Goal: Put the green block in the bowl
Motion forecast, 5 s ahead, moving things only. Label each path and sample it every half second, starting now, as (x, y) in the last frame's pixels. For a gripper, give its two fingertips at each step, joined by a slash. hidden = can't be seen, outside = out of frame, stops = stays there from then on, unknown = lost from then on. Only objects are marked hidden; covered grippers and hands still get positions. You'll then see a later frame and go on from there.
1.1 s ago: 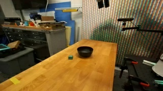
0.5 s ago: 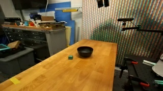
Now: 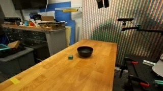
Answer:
gripper: (107, 7)/(101, 8) (99, 13)/(92, 14) (88, 24)/(81, 26) (82, 31)/(77, 35) (79, 35)/(75, 39) (75, 40)/(71, 44) (73, 44)/(69, 49) (73, 48)/(70, 53) (72, 51)/(69, 56) (72, 53)/(70, 59) (72, 54)/(69, 60)

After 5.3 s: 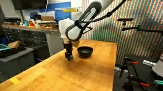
green block: (71, 57) (71, 57) (71, 55) (71, 50) (74, 46) (79, 44) (84, 46) (86, 49) hidden hidden hidden
gripper: (71, 55)/(69, 60) (71, 57)/(70, 59) (71, 55)/(70, 57) (70, 49)/(69, 51) (74, 46)/(73, 48) (79, 43)/(78, 45) (84, 45)/(82, 47) (87, 49)/(86, 51) (88, 48)/(84, 52) (88, 47)/(83, 50) (88, 43)/(82, 46)

